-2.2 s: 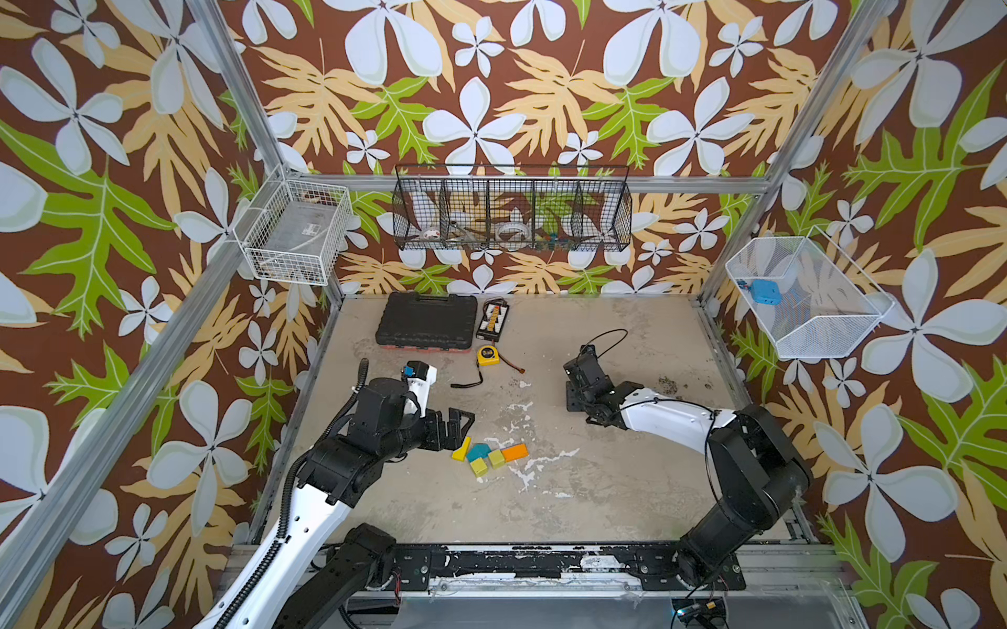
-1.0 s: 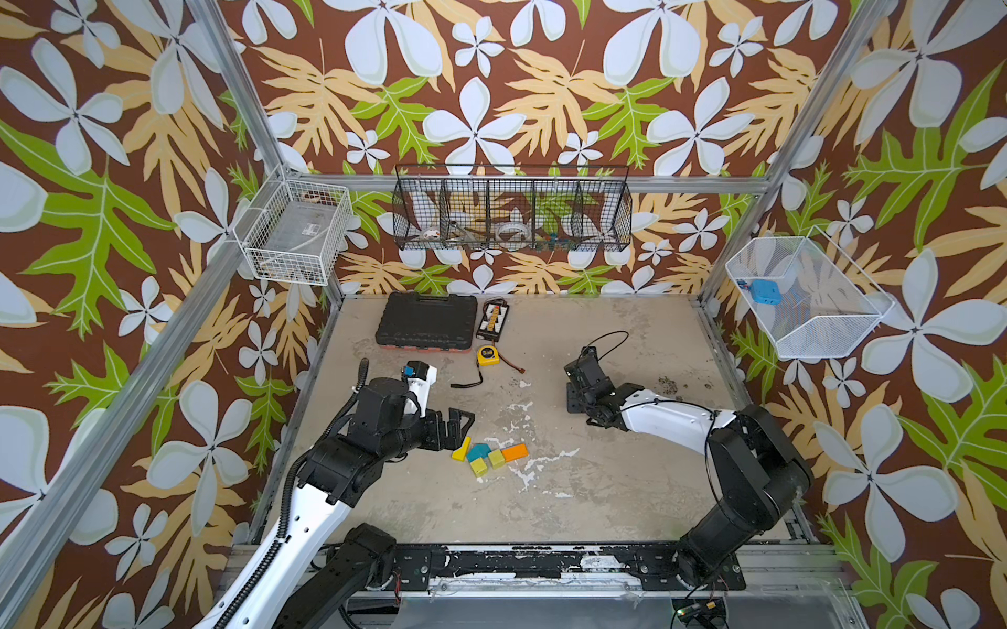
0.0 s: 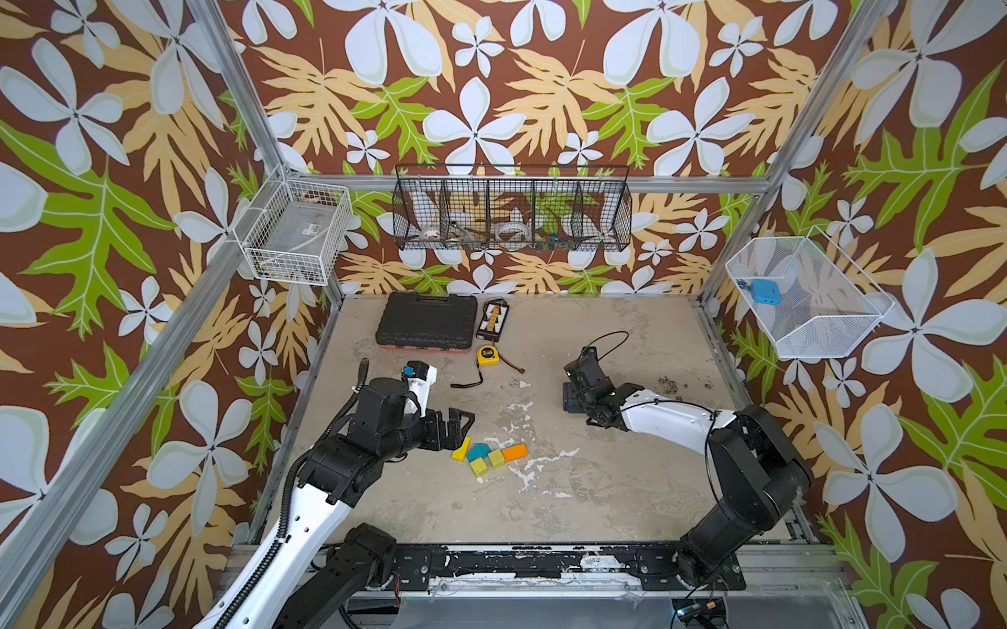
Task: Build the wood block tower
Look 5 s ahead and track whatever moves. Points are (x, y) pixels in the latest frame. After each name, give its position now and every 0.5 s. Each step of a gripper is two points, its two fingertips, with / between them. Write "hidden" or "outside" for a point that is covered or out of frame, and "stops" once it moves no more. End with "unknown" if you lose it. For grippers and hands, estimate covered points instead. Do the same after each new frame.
robot's right gripper: (568, 392)/(595, 392) (569, 392)/(595, 392) (569, 392)/(595, 392) (569, 392)/(607, 395) (513, 434)/(548, 429) (504, 451)/(536, 443) (499, 453)/(530, 443) (505, 455)/(534, 446) (503, 450)/(528, 442) (508, 451)/(533, 442) (523, 443)/(549, 437)

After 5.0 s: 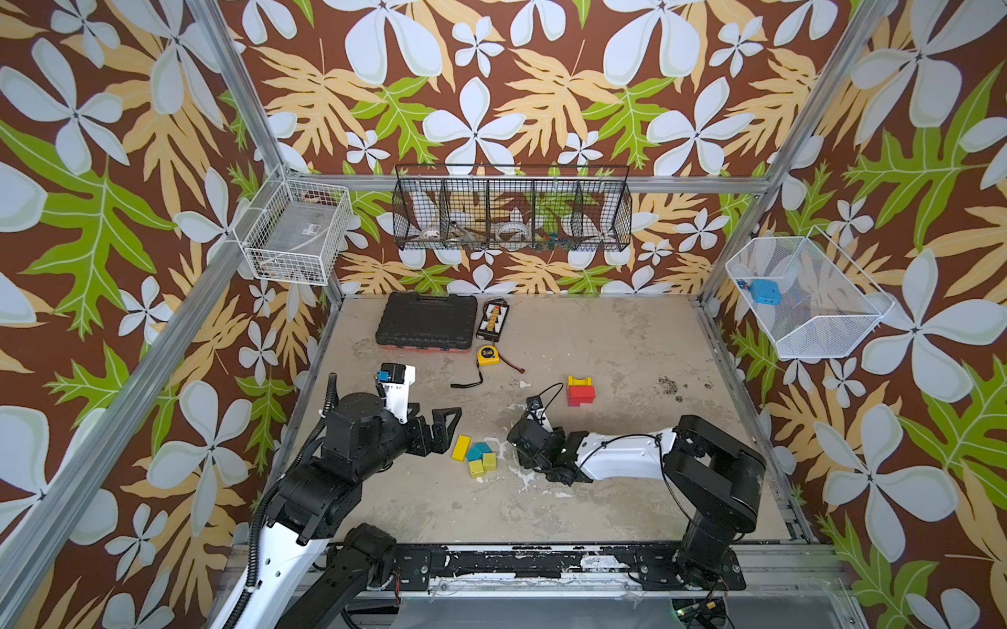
robot's right gripper: (523, 443)/(549, 437) (524, 449)/(552, 440) (520, 458)/(547, 446) (523, 456)/(559, 442) (515, 448)/(550, 432) (504, 450)/(536, 433) (505, 456)/(532, 441) (510, 454)/(534, 443) (513, 454)/(532, 445) (518, 445)/(539, 437) (549, 379)/(572, 378)

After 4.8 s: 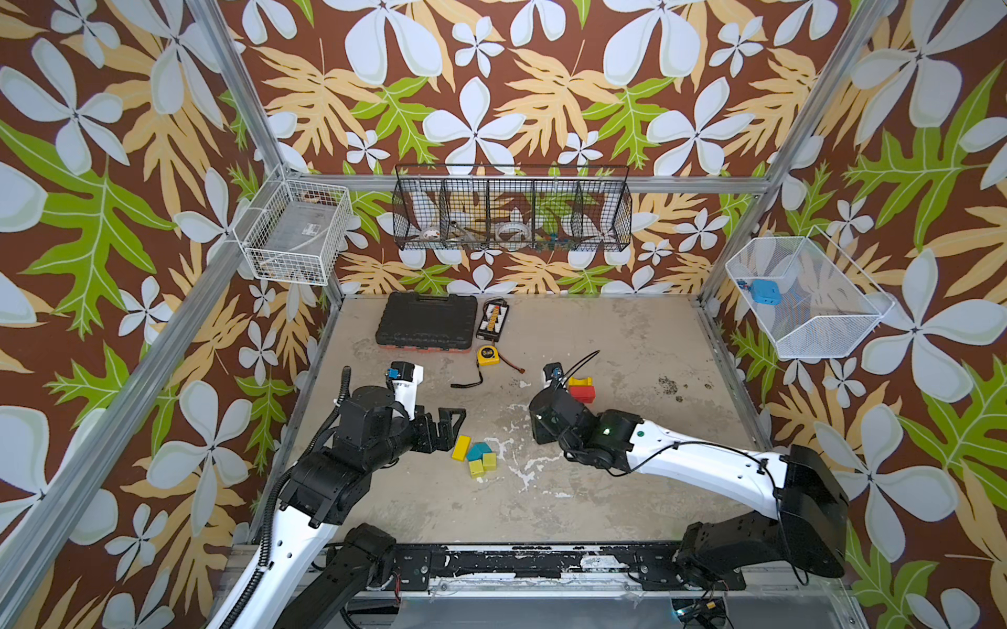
robot's right gripper: (532, 411)/(555, 407) (567, 355)/(591, 356) (582, 363)/(605, 363) (574, 366)/(596, 366) (571, 380)/(592, 380) stops

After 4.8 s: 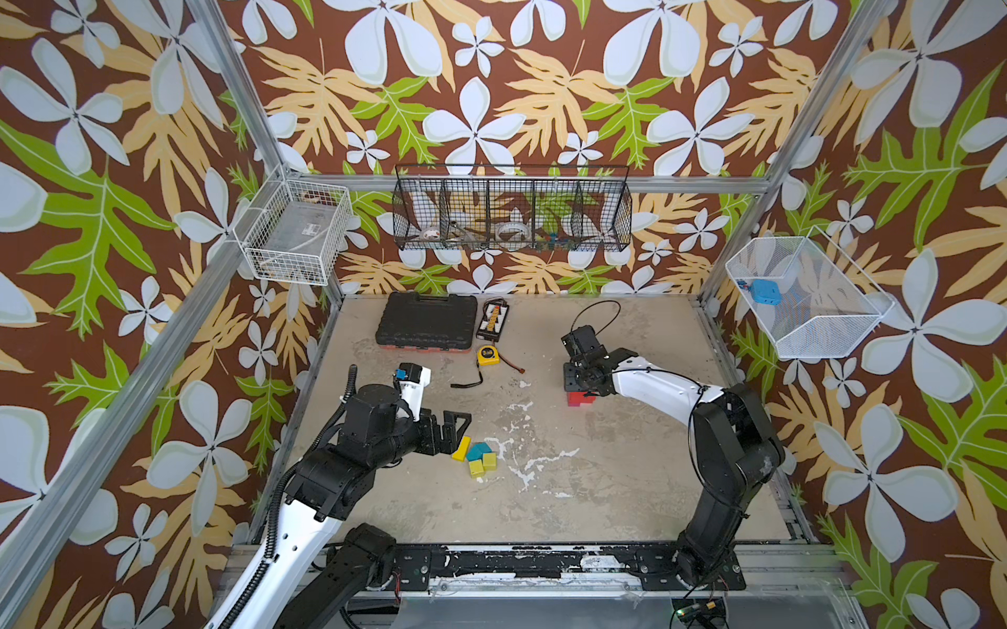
robot's right gripper: (569, 378)/(590, 378) (569, 379)/(590, 379) (568, 380)/(591, 380) (567, 380)/(593, 379) (573, 364)/(595, 365) (578, 364)/(596, 365) (579, 371)/(596, 372) (580, 372)/(596, 373) (585, 364)/(603, 366) (597, 395)/(619, 398) (598, 421)/(618, 424)

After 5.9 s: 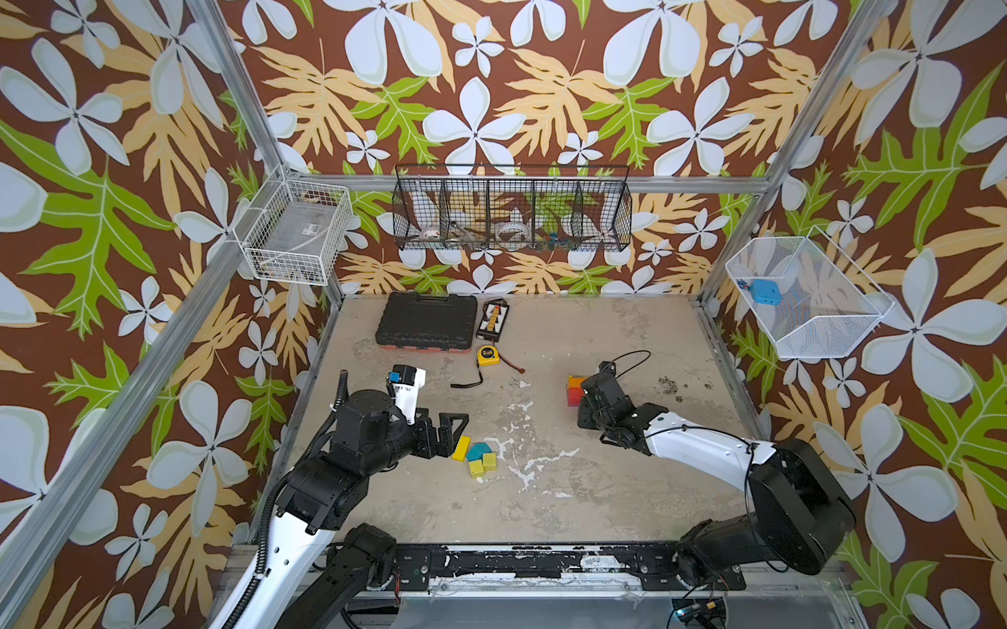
robot's right gripper: (581, 407)/(599, 409) (580, 401)/(597, 404) (580, 401)/(597, 403) (582, 402)/(604, 404) (571, 400)/(594, 402) (600, 399)/(620, 403) (593, 397)/(611, 401) (585, 394)/(616, 400) (564, 390)/(601, 392) stops

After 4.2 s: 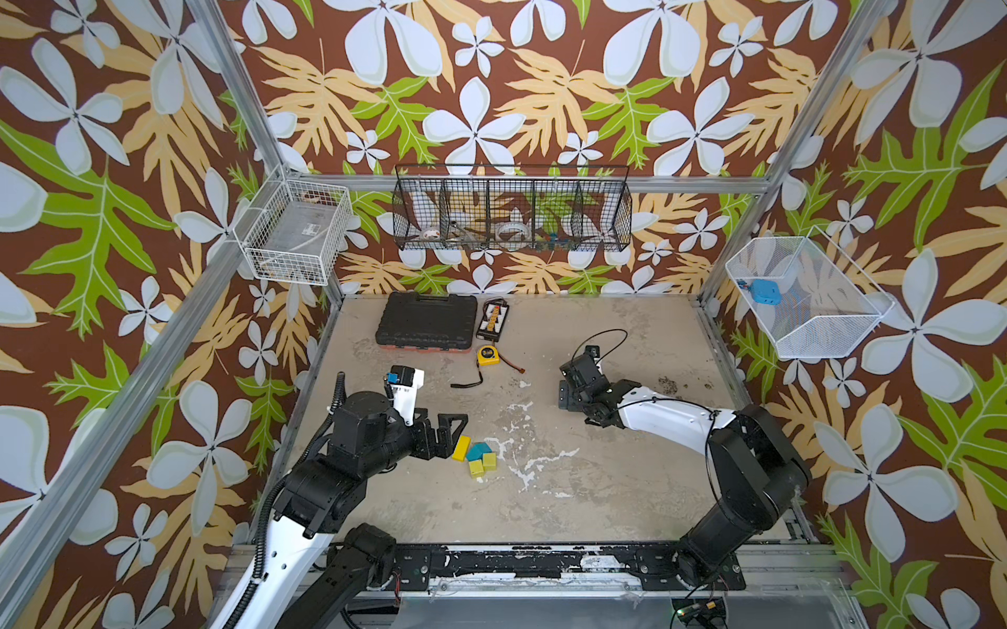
robot's right gripper: (567, 391)/(604, 393) (570, 393)/(603, 394) (566, 384)/(602, 386) (599, 395)/(625, 400) (593, 398)/(613, 402) (590, 396)/(608, 399) (596, 393)/(614, 397) (520, 420)/(546, 416) (479, 444)/(504, 436) (484, 455)/(504, 448) (495, 457)/(510, 452)

